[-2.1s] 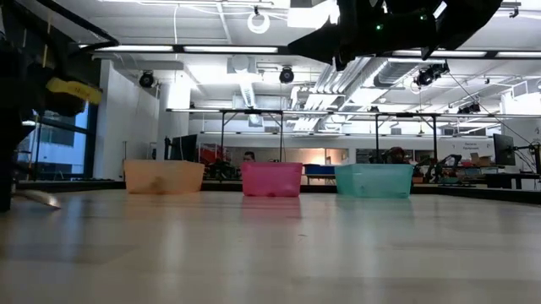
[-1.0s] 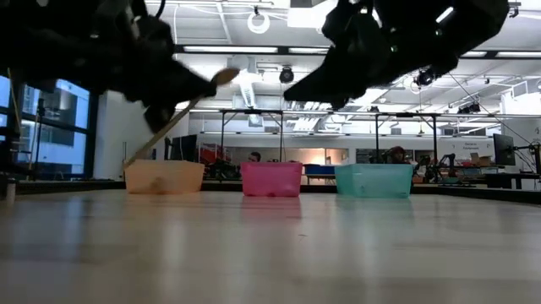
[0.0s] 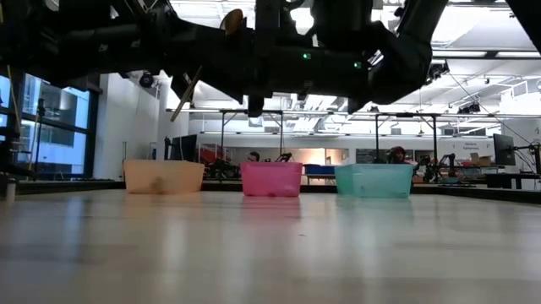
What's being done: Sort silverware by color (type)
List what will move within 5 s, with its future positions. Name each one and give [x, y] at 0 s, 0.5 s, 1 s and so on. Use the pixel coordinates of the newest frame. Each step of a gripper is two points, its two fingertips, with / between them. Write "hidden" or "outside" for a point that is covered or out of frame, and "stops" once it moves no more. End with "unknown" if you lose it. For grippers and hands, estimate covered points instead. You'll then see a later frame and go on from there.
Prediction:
copper-colored spoon: [208, 61] [209, 68] [250, 89] [301, 113] [352, 138] hidden hidden hidden hidden hidden hidden
robot's left gripper: [225, 39]/[225, 38] [227, 45]/[226, 42] [227, 56]/[223, 45] [220, 72]/[217, 64] [220, 72]/[217, 65] [220, 72]/[217, 65] [220, 73]/[217, 65] [220, 74]/[217, 67] [222, 74]/[221, 73] [221, 82]/[221, 82] [207, 80]/[207, 80]
robot's right gripper: [182, 52]/[186, 67] [183, 68]/[184, 69] [204, 79]/[204, 79] [307, 93]/[307, 93] [354, 148]/[354, 148] [370, 179]/[370, 179] [367, 183]/[369, 183] [379, 149]/[379, 148] [421, 178]/[421, 178] [405, 176]/[405, 176] [378, 113]/[378, 113]

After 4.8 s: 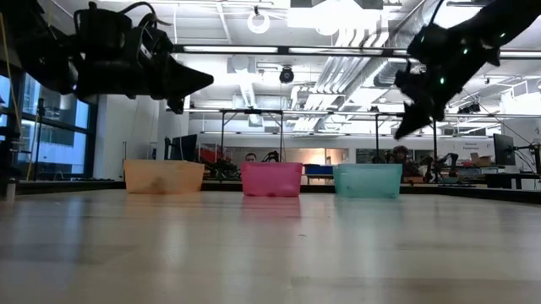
robot's left gripper: [213, 79]/[213, 79] [198, 85]/[198, 85] [193, 75]/[193, 75] [190, 65]/[190, 65] [185, 72]/[185, 72] [175, 76]/[175, 76] [154, 84]/[154, 84] [144, 74]/[144, 74] [144, 80]/[144, 80] [148, 85]/[148, 85] [149, 93]/[149, 93]
robot's right gripper: [396, 142]/[396, 142] [351, 78]/[351, 78] [363, 70]/[363, 70] [391, 71]/[391, 71] [410, 70]/[410, 70] [411, 81]/[411, 81] [410, 89]/[410, 89] [410, 91]/[410, 91] [410, 85]/[410, 85] [410, 72]/[410, 72] [408, 104]/[408, 104]

